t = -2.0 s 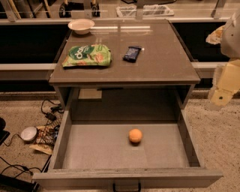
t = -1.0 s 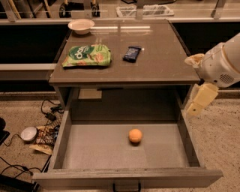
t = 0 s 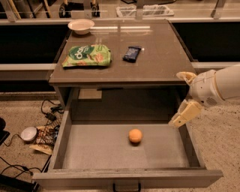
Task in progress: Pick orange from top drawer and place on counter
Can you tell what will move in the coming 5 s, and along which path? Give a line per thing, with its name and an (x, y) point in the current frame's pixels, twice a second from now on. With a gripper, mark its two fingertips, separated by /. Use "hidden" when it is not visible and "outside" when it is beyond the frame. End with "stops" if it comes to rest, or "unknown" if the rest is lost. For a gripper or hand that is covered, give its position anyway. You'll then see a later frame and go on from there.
orange: (135, 136) (135, 136) (135, 136) (135, 136) (135, 136) (135, 136) (135, 136) (136, 134) (136, 132) stops
robot gripper: (171, 125)/(177, 75) (163, 140)/(166, 91) (155, 153)/(156, 108) (150, 155)/(152, 112) (145, 156)/(148, 115) (140, 156)/(144, 116) (134, 152)/(137, 115) (132, 147)/(135, 119) (131, 142)/(133, 122) (130, 138)/(132, 125) (130, 138)/(132, 124)

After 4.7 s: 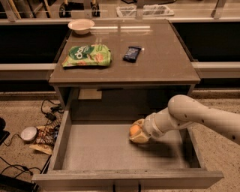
orange: (136, 131) (136, 126) (136, 112) (140, 84) (145, 54) (153, 34) (159, 25) (167, 35) (169, 46) (166, 55) (166, 58)
robot gripper: (130, 138)/(132, 125) (130, 133)/(132, 120) (129, 120)/(132, 106) (132, 93)/(136, 79) (136, 63)/(142, 49) (143, 42)/(149, 30) (149, 34)/(155, 23) (157, 41)/(163, 32) (159, 51)/(165, 43) (157, 59)/(163, 51) (157, 62)/(162, 54)

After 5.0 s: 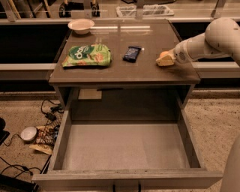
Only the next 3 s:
robot gripper: (157, 62)/(162, 54) (157, 62)/(162, 54) (155, 65)/(166, 52) (153, 69)/(172, 49) (152, 66)/(175, 42) (173, 47)/(199, 18) (210, 37)/(238, 4)

